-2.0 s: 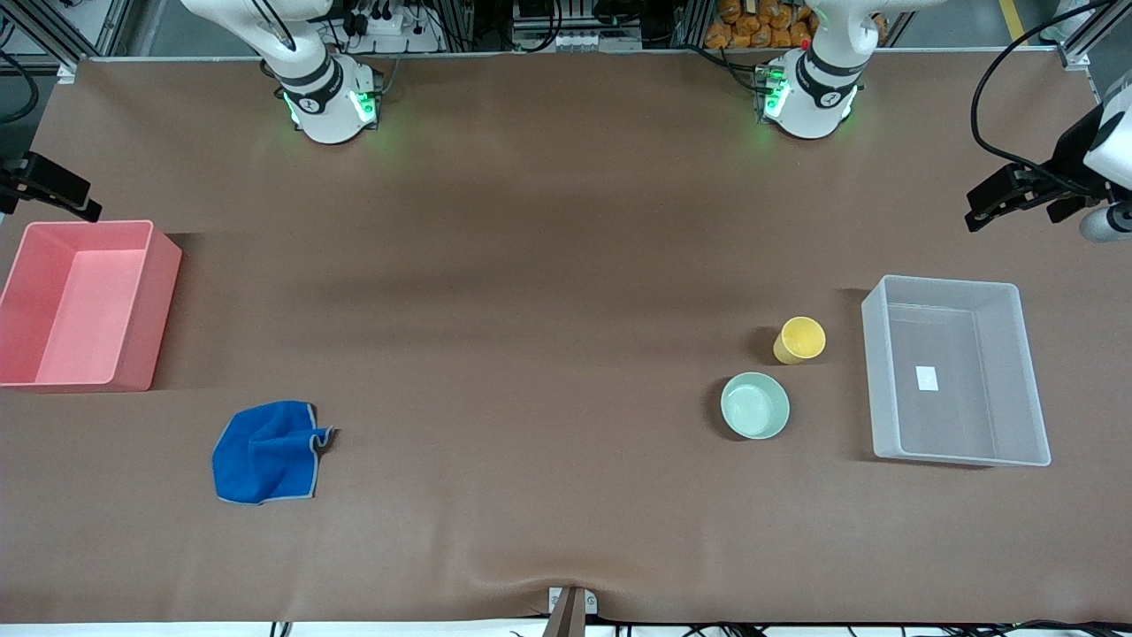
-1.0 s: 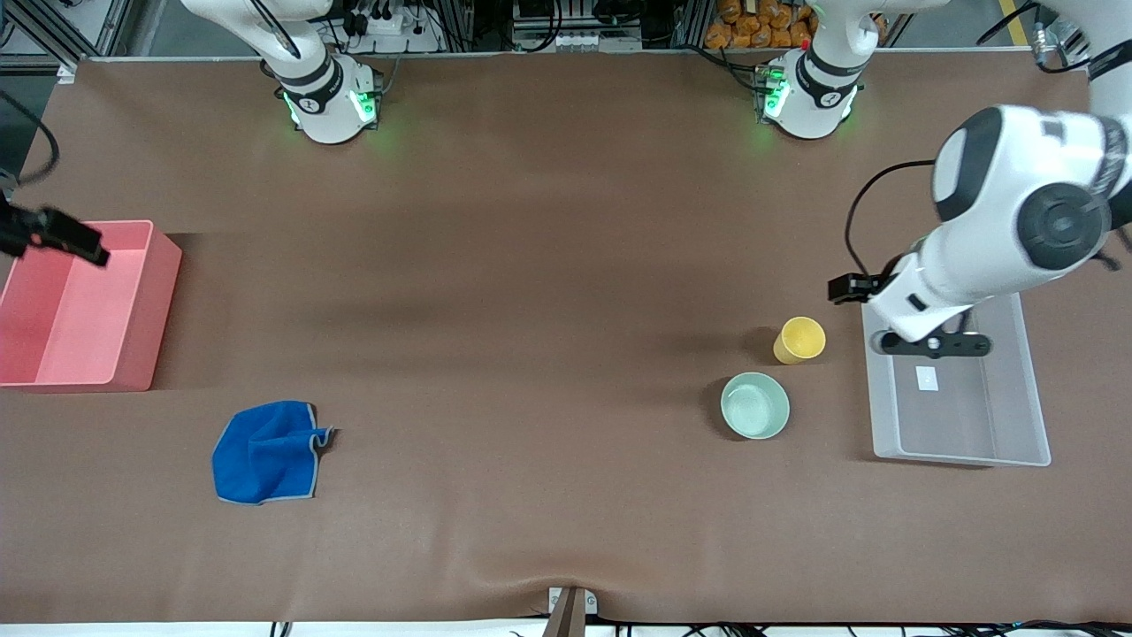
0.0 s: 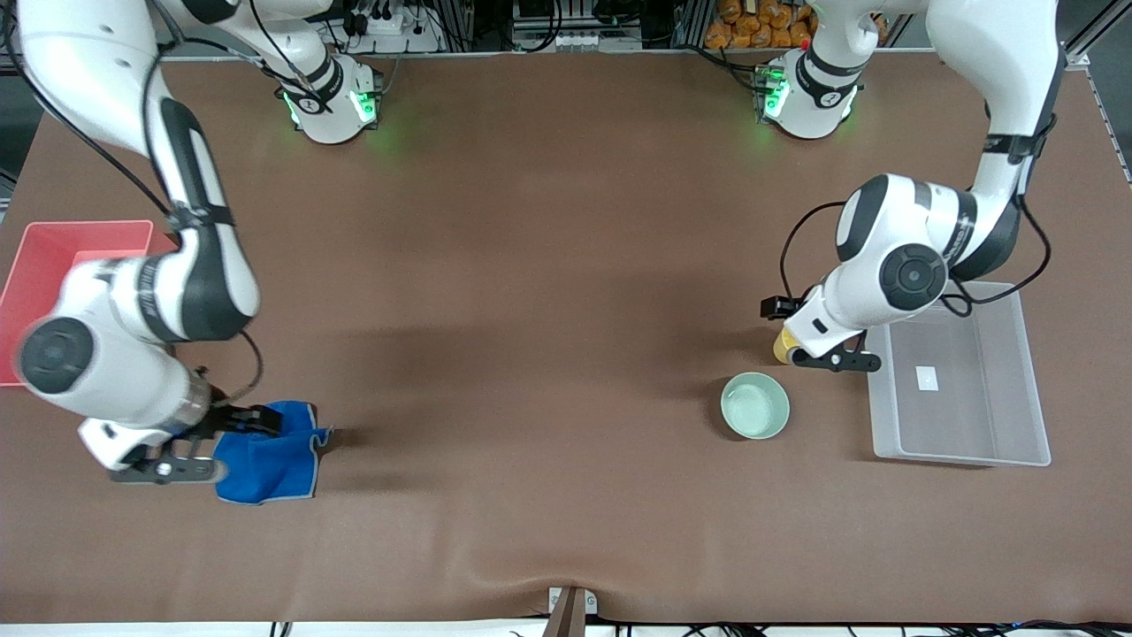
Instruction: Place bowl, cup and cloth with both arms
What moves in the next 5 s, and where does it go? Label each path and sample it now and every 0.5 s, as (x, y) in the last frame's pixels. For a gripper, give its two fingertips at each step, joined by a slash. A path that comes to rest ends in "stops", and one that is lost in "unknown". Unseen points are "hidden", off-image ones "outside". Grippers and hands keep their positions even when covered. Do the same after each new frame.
blue cloth: (269, 451) (269, 451) (269, 451) (269, 451) (270, 450) (274, 448) (277, 446) (252, 423) (207, 386) (103, 336) (30, 290)
yellow cup: (800, 340) (800, 340) (801, 340) (802, 340) (826, 337) (888, 331) (950, 325) (948, 326) (929, 329) stops
robot's left gripper: (771, 315)/(822, 319) (762, 327)/(811, 331) (760, 331)/(795, 334) (778, 334)/(779, 334) (805, 337)/(807, 337) (871, 334)/(873, 334) (950, 323)/(952, 323) (926, 326)/(928, 326) (916, 327)/(917, 327) (918, 327)/(919, 328) (912, 330)/(946, 332)
robot's right gripper: (214, 433)/(273, 432) (248, 456)/(301, 439) (273, 464)/(311, 422) (281, 460)/(312, 415) (283, 458)/(313, 415) (299, 444)/(311, 429) (306, 439)/(307, 438) (276, 443)/(277, 442) (187, 382)/(188, 381) (51, 318)/(53, 317) outside

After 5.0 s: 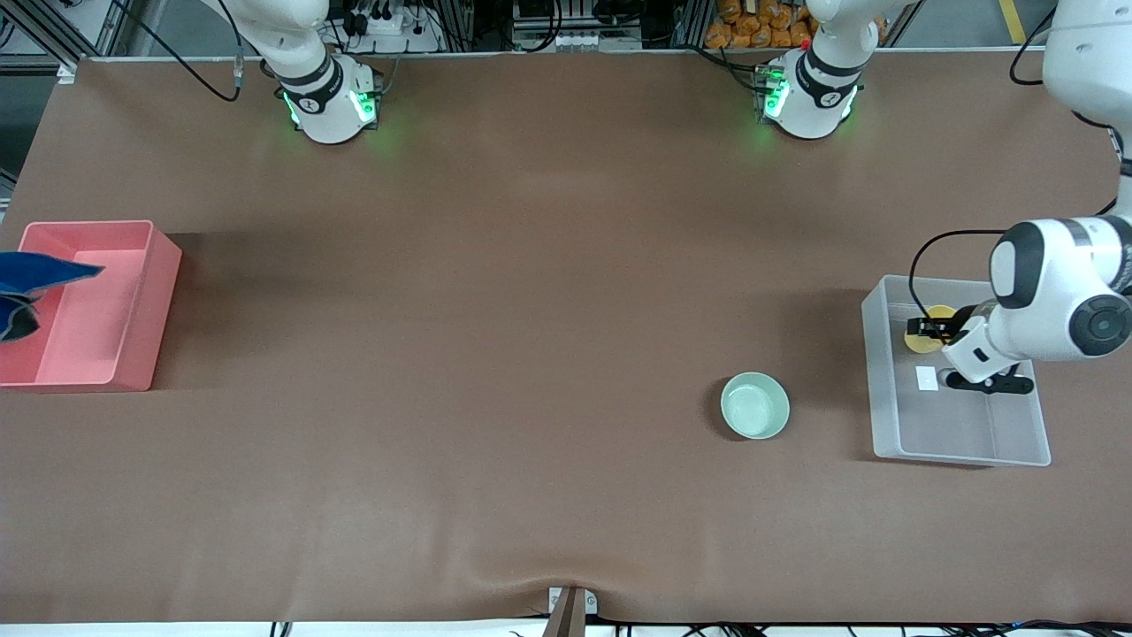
blue cloth: (30, 290) (44, 304) (64, 318) (86, 332) stops
pale green bowl: (755, 405) (755, 405) (755, 405) (755, 405) (755, 405) (755, 407) (779, 405) (841, 393) (933, 383) (953, 391) (945, 397)
robot's left gripper: (912, 330)/(946, 332) (883, 329)/(939, 330) (824, 370)/(873, 355) (789, 398)/(832, 385) (768, 398)/(790, 392) (779, 399)/(780, 399) (796, 398)/(797, 398) (882, 396)/(883, 396) (985, 390)/(987, 390) (988, 402)/(990, 402) (965, 403)/(972, 405)
robot's right gripper: outside outside/(1, 289) (9, 309)/(20, 300) outside/(38, 309) outside/(48, 311) (31, 349)/(82, 318) (80, 326)/(136, 303) (107, 291)/(167, 279) (95, 257)/(158, 256) (82, 217)/(146, 224) (30, 198)/(103, 204)

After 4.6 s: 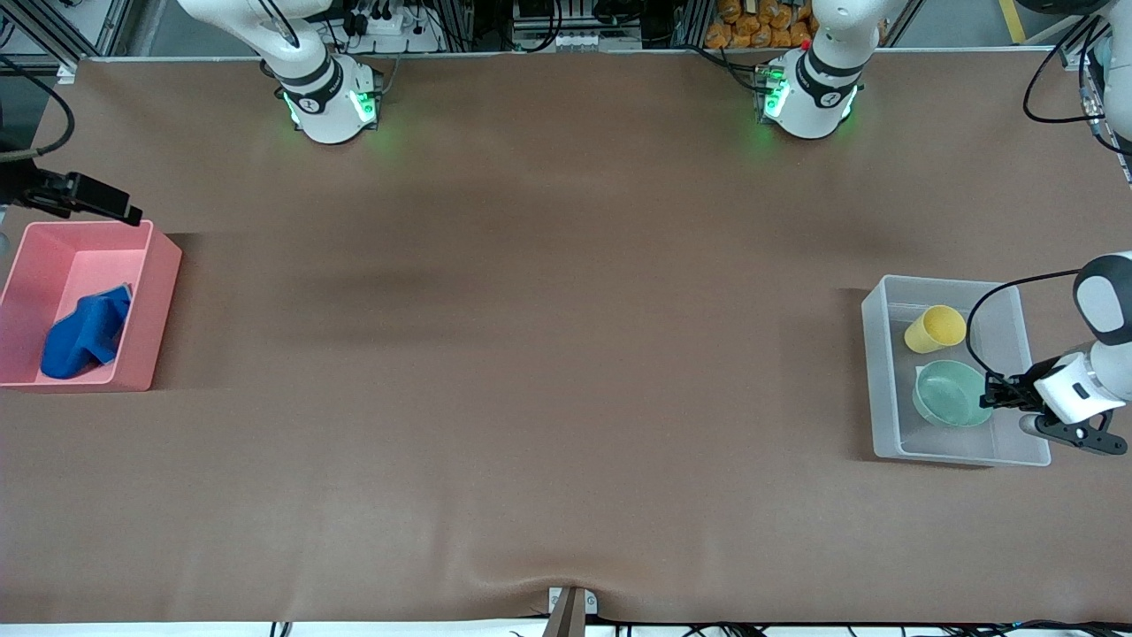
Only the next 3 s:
robot's left gripper: (983, 404)/(984, 404) (962, 403)/(980, 408) (1004, 392)/(1064, 409) (1021, 320)/(1092, 336) (956, 282)/(1029, 283) (961, 274)/(1035, 270) (946, 259)/(1020, 254)
robot's right gripper: (71, 209)/(135, 216) (20, 197)/(92, 203) (20, 199)/(92, 204) (9, 197)/(82, 203) (11, 204)/(85, 209) stops

